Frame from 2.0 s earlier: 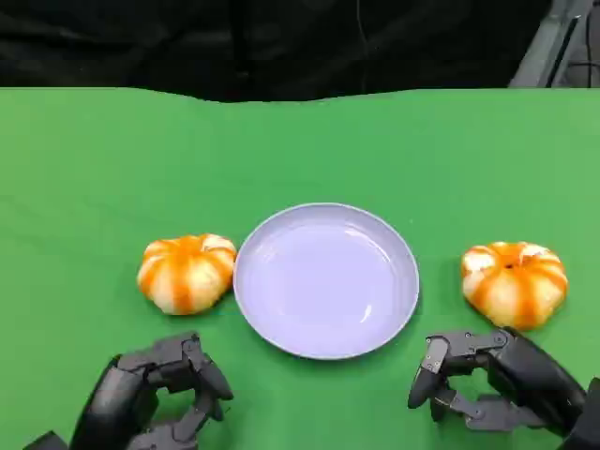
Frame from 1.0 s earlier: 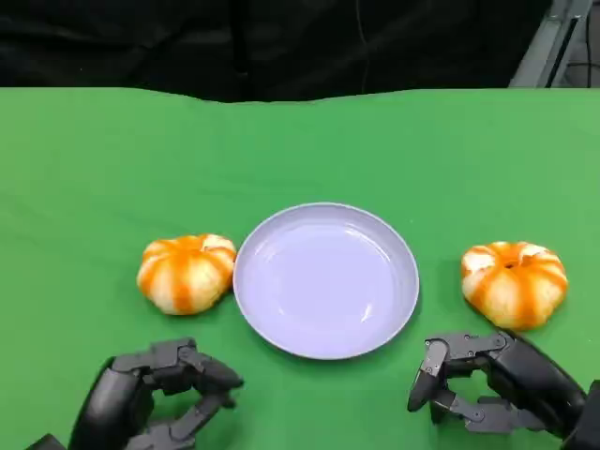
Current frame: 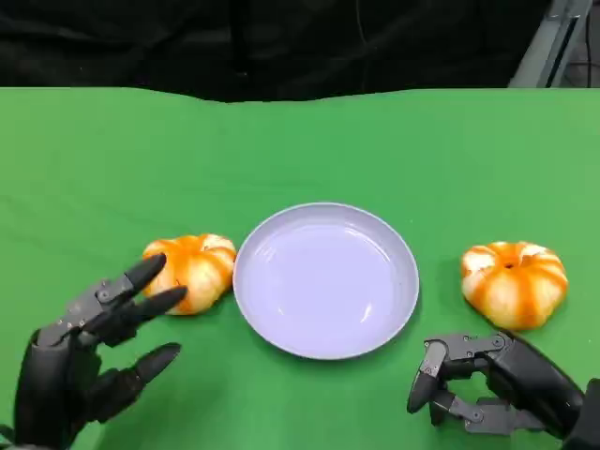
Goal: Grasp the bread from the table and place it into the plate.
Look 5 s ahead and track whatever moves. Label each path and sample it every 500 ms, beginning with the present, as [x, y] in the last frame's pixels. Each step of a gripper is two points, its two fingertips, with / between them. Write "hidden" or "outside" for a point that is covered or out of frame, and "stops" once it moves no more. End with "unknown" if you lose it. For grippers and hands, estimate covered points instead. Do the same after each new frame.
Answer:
orange striped bread roll: [187, 274] [187, 274] [187, 274] [187, 274] [188, 272] [189, 271] [189, 269] [184, 260] [170, 240] [181, 227] [230, 213]
left gripper: [178, 348]/[164, 257] [185, 327]/[173, 213] [199, 326]/[196, 225] [214, 325]/[218, 238] [212, 319]/[216, 239] [207, 312]/[219, 241] [201, 307]/[222, 246] [195, 297]/[217, 242] [190, 279]/[203, 227] [202, 270]/[214, 216] [243, 262]/[260, 206]

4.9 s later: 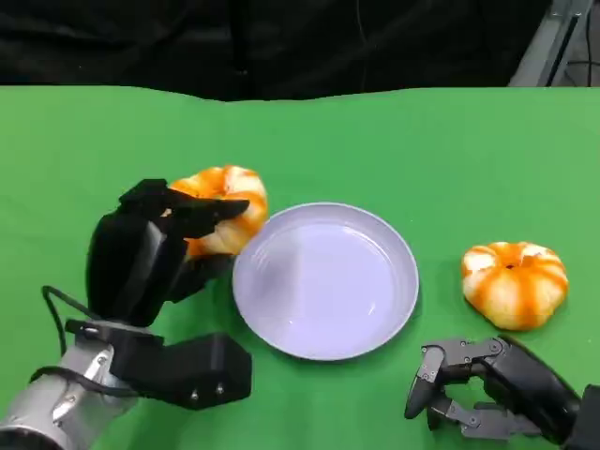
orange striped bread roll: [217, 212] [279, 218] [325, 240] [322, 258] [325, 276] [334, 286] stops
left gripper: [232, 261]/[248, 204] [287, 268]/[307, 214] [329, 286]/[355, 236] [326, 296]/[353, 251] [327, 307]/[355, 262] [342, 305]/[362, 239] [339, 265]/[351, 184] [319, 242]/[329, 152] [265, 232]/[271, 145] [235, 258]/[240, 173] [214, 291]/[217, 209]
right gripper: [433, 428]/[408, 416] [430, 427]/[405, 416] [423, 427]/[397, 416] [419, 427]/[392, 417] [416, 427]/[390, 417] [418, 428]/[391, 418] [419, 431]/[392, 420] [422, 434]/[395, 422] [423, 434]/[396, 423] [424, 436]/[398, 425] [426, 438]/[400, 428]

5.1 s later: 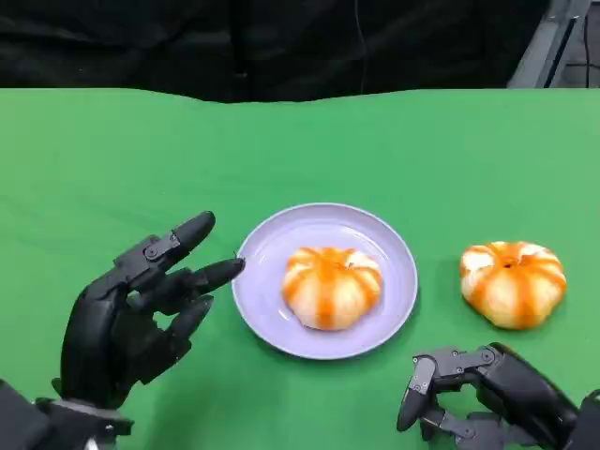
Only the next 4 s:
left gripper: [210, 298]/[213, 216] [204, 324]/[206, 246] [203, 328]/[205, 248] [186, 356]/[185, 277] [189, 374]/[192, 303] [197, 389]/[206, 330] [198, 399]/[210, 352] [195, 406]/[208, 373] [192, 413]/[206, 393]

